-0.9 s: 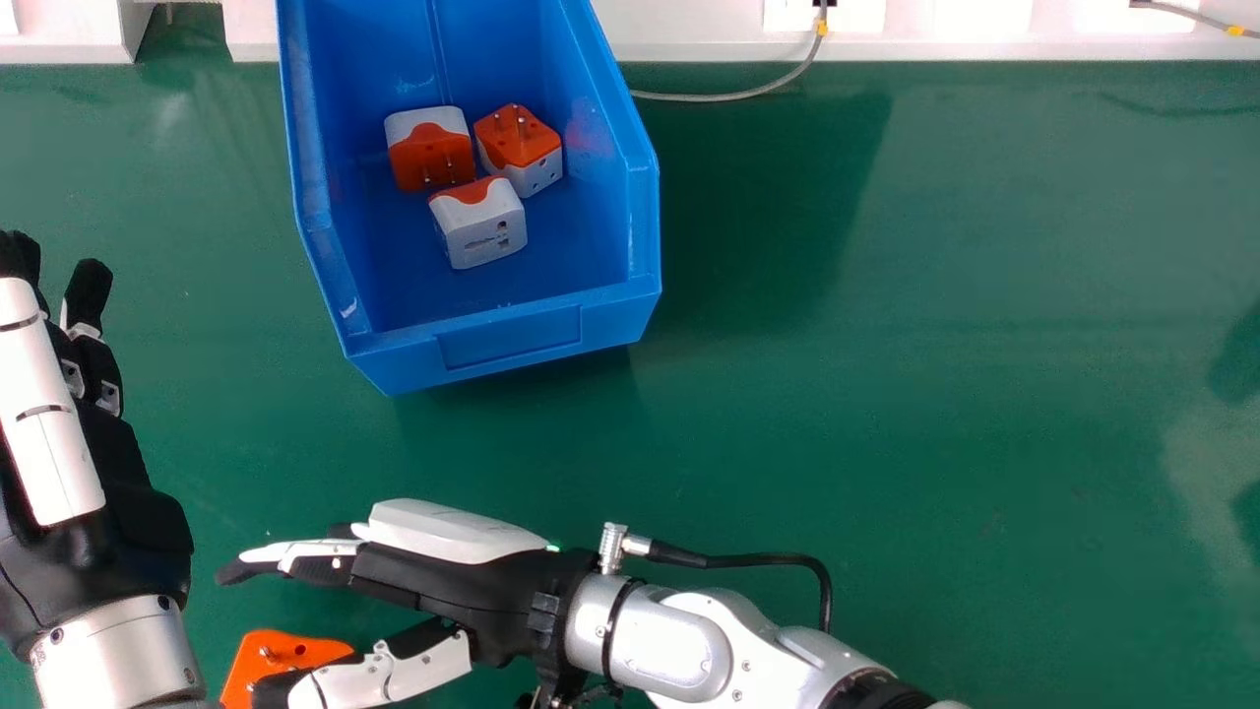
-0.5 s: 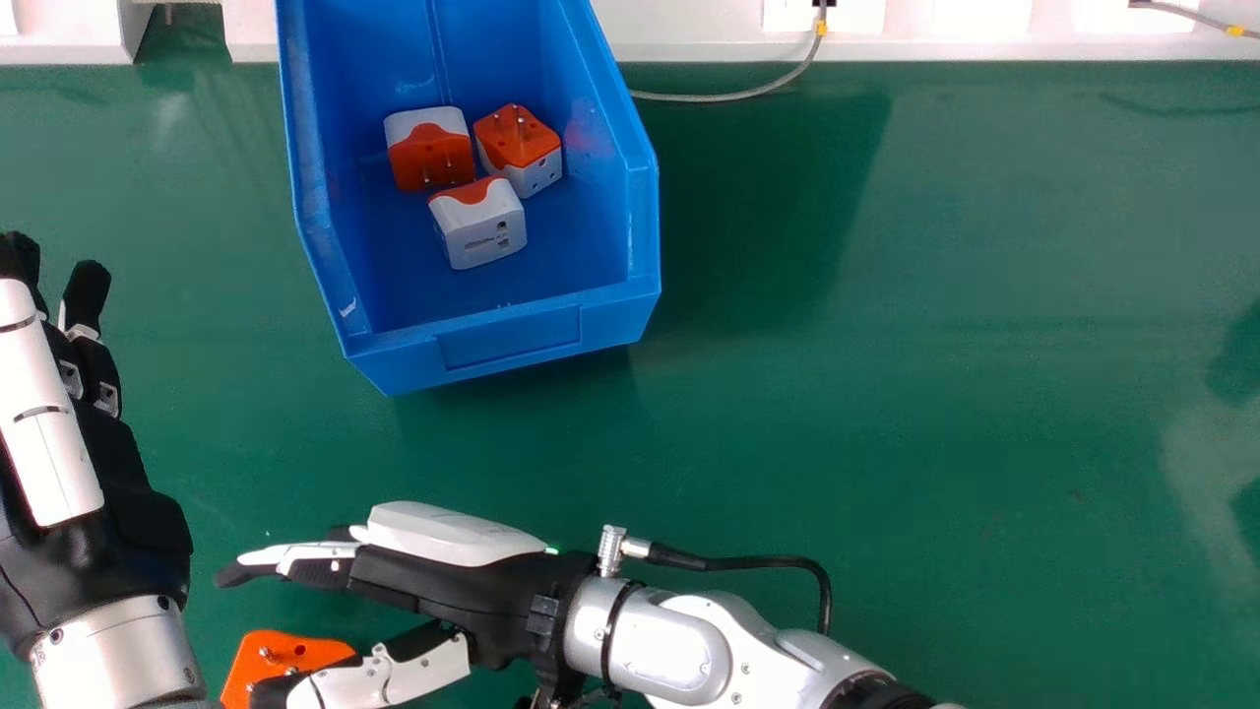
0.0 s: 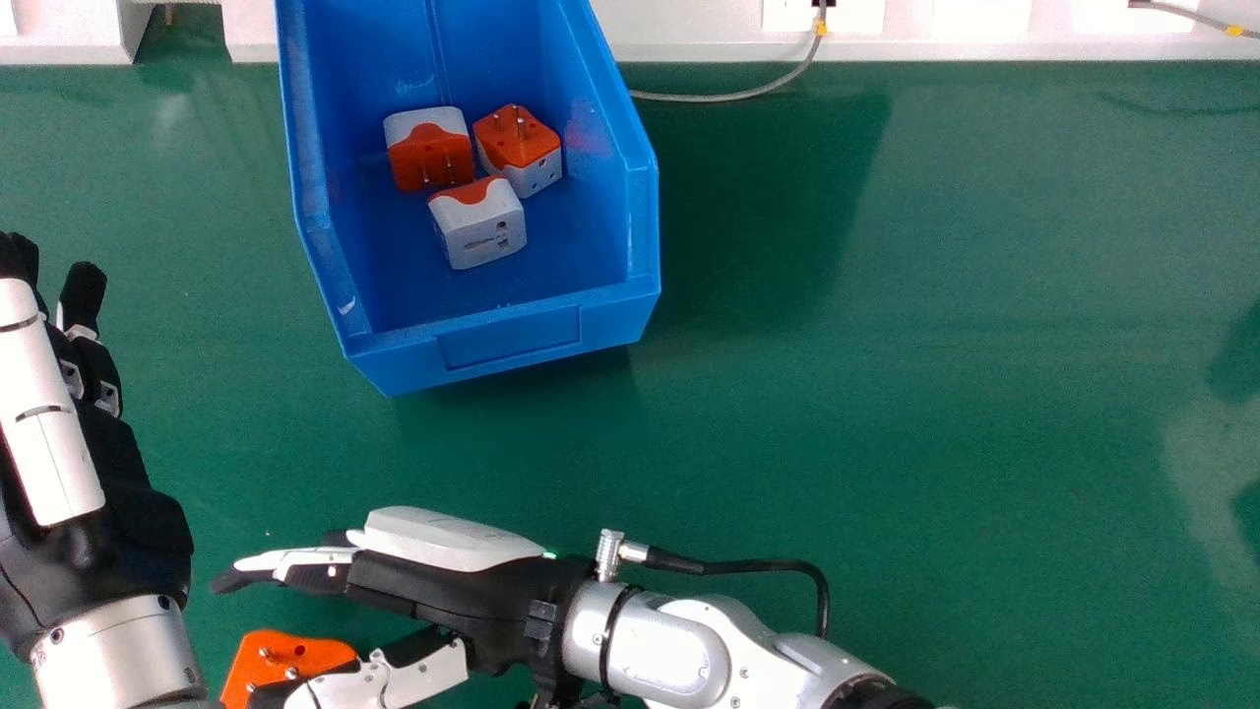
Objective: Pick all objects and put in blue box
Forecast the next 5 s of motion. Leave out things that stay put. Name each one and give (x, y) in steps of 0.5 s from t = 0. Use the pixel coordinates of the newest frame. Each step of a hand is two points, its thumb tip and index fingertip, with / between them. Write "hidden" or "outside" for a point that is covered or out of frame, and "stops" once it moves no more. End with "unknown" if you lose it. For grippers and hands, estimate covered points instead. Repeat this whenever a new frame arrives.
orange and white plug adapter: (287, 683) (287, 685) (287, 695) (302, 696) (323, 692) (356, 672) (432, 585) (508, 498) (533, 467) (552, 443) (613, 329)
orange and white plug adapter: (478, 221) (470, 225) (474, 233) (489, 231) (507, 227) (520, 224) (510, 219) (500, 214) stops
orange and white plug adapter: (518, 152) (510, 154) (513, 163) (529, 162) (548, 158) (561, 154) (551, 149) (541, 143) stops
left robot hand: (12, 246)/(0, 230) (16, 242)/(0, 226) (21, 237)/(0, 220) (18, 227)/(0, 209) (9, 202)/(0, 186) (3, 183)/(0, 167) stops
right robot hand: (256, 699)/(215, 585) (374, 707)/(209, 622) (366, 707)/(205, 650) (380, 707)/(227, 643) (394, 707)/(260, 636) (417, 697)/(302, 612) (475, 637)/(384, 522) (534, 577)/(466, 432) (549, 552)/(492, 402) (563, 530)/(514, 381) (608, 424)/(578, 257)

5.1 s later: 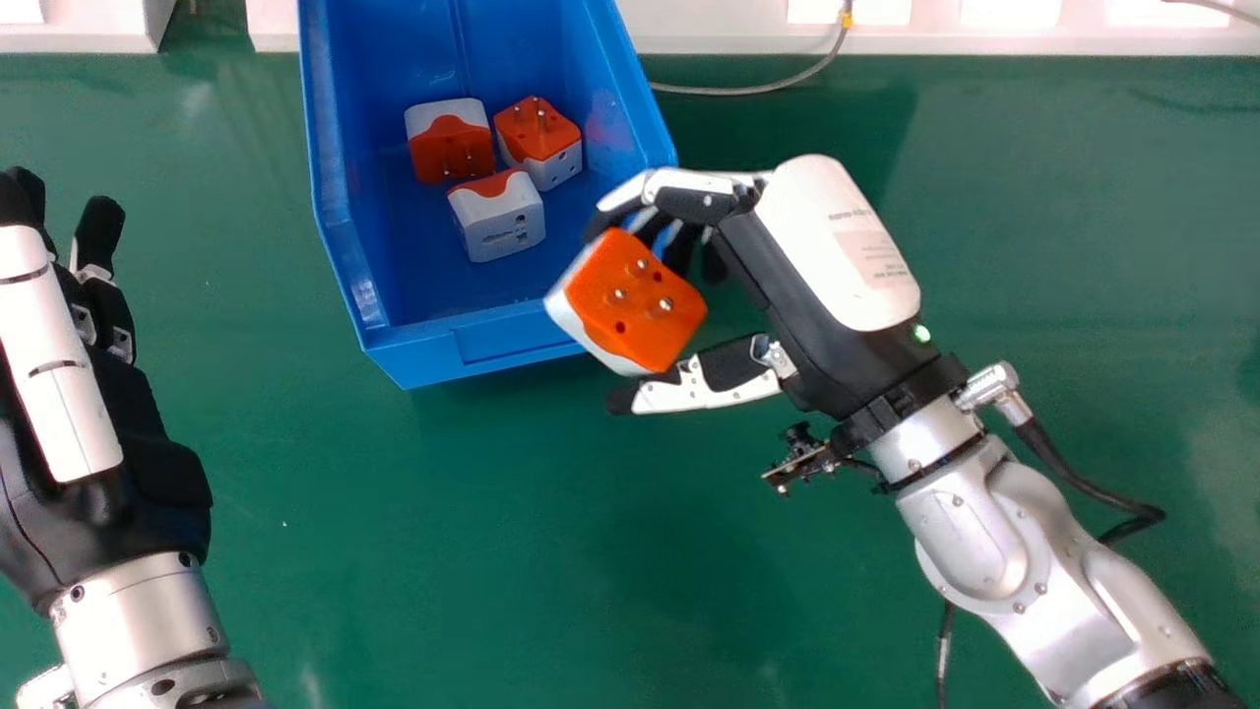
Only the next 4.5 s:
orange and white plug adapter: (626, 303) (549, 79) (480, 35) (496, 8) (493, 121) (439, 195) (429, 205) (435, 207) stops
orange and white plug adapter: (498, 215) (498, 215) (498, 207) (498, 207) (500, 213) (516, 226) (506, 232) stops
left robot hand: (14, 181)/(0, 163) (26, 162)/(0, 144) (22, 160)/(0, 142) (20, 162)/(0, 146) (20, 168)/(0, 150) (33, 184)/(1, 165) (83, 250)/(4, 225) (148, 284)/(42, 246) (201, 308)/(74, 261) (204, 293)/(81, 249)
right robot hand: (616, 400)/(591, 228) (538, 183)/(598, 0) (492, 126)/(492, 0) (502, 95)/(492, 0) (478, 97)/(446, 0) (456, 112)/(498, 19) (854, 329)/(969, 116) (911, 339)/(1017, 139) (960, 346)/(1059, 156) (975, 340)/(1075, 149)

